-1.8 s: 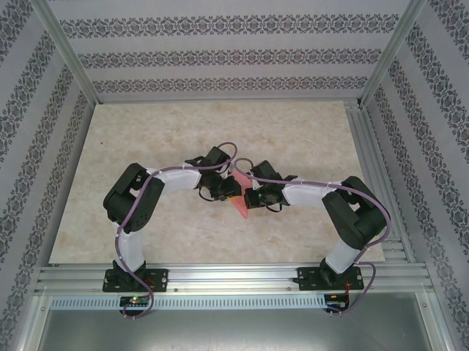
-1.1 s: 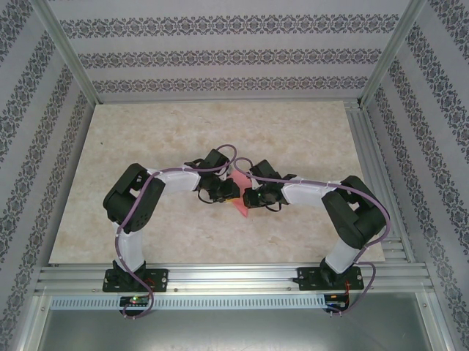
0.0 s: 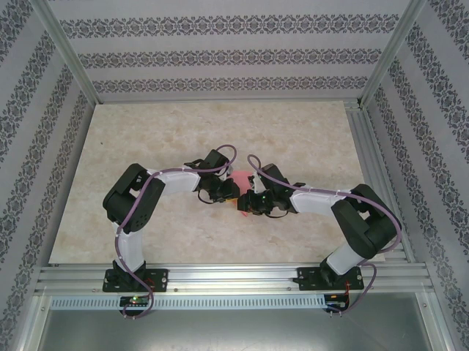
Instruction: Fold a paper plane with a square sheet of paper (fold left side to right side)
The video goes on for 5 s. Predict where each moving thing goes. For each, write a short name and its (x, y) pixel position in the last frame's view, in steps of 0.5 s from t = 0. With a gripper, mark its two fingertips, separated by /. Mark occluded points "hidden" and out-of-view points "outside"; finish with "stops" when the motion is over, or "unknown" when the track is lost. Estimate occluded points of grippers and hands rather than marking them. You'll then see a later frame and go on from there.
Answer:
robot's left gripper: (234, 200)/(238, 198) (234, 199)/(238, 198) (234, 199)/(238, 198) (235, 200)/(239, 198) (235, 200)/(239, 198) (235, 200)/(239, 198) (232, 194)/(238, 192) (228, 185)/(232, 184) (236, 202)/(238, 201) stops
robot's right gripper: (236, 209)/(239, 210) (236, 213)/(240, 214) (236, 214)/(240, 215) (241, 219)/(244, 220) stops

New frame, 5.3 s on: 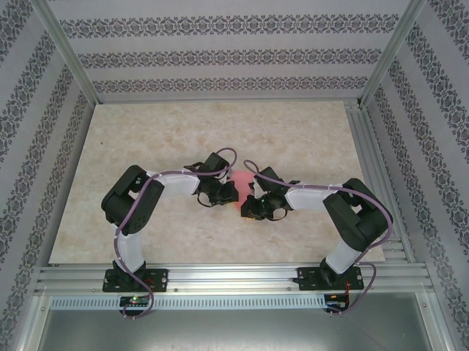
robot's left gripper: (234, 201)/(236, 201) (228, 191)/(230, 191) (221, 183)/(223, 182) (199, 177)/(208, 172) (209, 193)/(219, 188) (217, 193)/(227, 188) (220, 193)/(230, 188) (225, 191)/(235, 186) (225, 192)/(236, 187) (229, 191)/(236, 188) (233, 190)/(236, 189)
robot's right gripper: (242, 217)/(244, 218) (241, 217)/(244, 218) (240, 217)/(243, 217) (238, 198)/(245, 199) (239, 195)/(249, 196) (243, 198)/(251, 199) (245, 199)/(251, 199) (247, 199)/(253, 200) (247, 200)/(253, 201) (247, 200)/(253, 201) (250, 193)/(257, 193)

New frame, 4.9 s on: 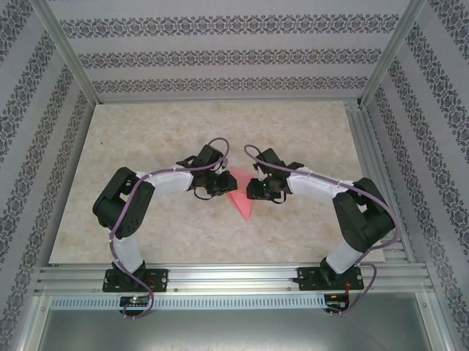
robot's left gripper: (233, 190)/(236, 189) (232, 191)/(235, 190) (231, 192)/(234, 190) (230, 193)/(233, 191) (232, 190)/(236, 188) (232, 190)/(236, 188) (232, 189)/(236, 187) (232, 189)/(236, 187) (227, 188)/(237, 184) (209, 175)/(221, 168) (220, 193)/(226, 189)
robot's right gripper: (250, 196)/(256, 196) (243, 200)/(251, 199) (236, 209)/(244, 207) (237, 208)/(244, 206) (240, 212)/(246, 210) (239, 212)/(245, 210) (240, 214)/(246, 212) stops

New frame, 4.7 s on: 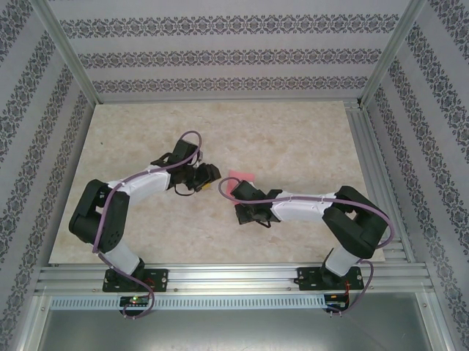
robot's left gripper: (210, 184)/(219, 178) (227, 198)/(231, 195) (233, 197)/(237, 194) stops
robot's right gripper: (243, 213)/(244, 213) (243, 213)/(244, 213) (242, 213)/(243, 213) (240, 213)/(243, 212) (248, 199)/(255, 200) (239, 208)/(248, 208) (236, 205)/(245, 205) (235, 206)/(242, 206) (239, 205)/(240, 205) stops

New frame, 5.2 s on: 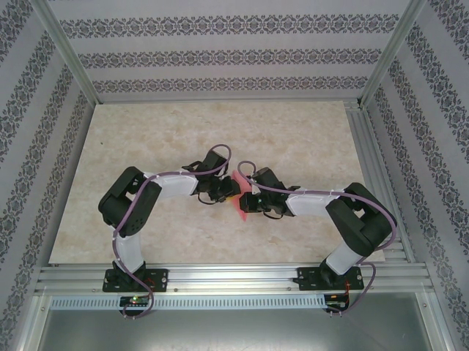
robot's right gripper: (240, 205)/(241, 205) (242, 198)/(250, 199) (239, 205)/(249, 206) (235, 205)/(244, 205) (238, 205)/(241, 205) (241, 205)/(241, 205) (242, 205)/(242, 205) (242, 205)/(242, 205) (241, 205)/(243, 205) (244, 201)/(252, 202) (239, 209)/(248, 208)

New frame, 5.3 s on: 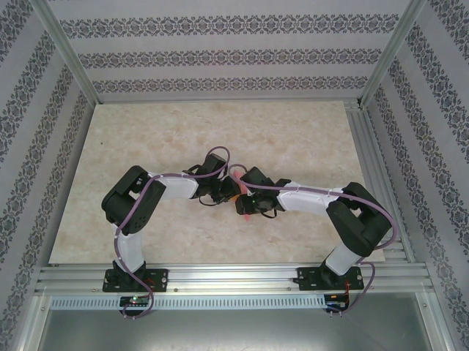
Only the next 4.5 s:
robot's right gripper: (239, 209)/(249, 208) (238, 208)/(245, 207) (241, 207)/(242, 207) (244, 205)/(245, 205) (243, 205)/(244, 205) (246, 199)/(252, 200) (247, 198)/(256, 198) (245, 190)/(252, 190) (243, 184)/(247, 184) (248, 183)/(248, 183)

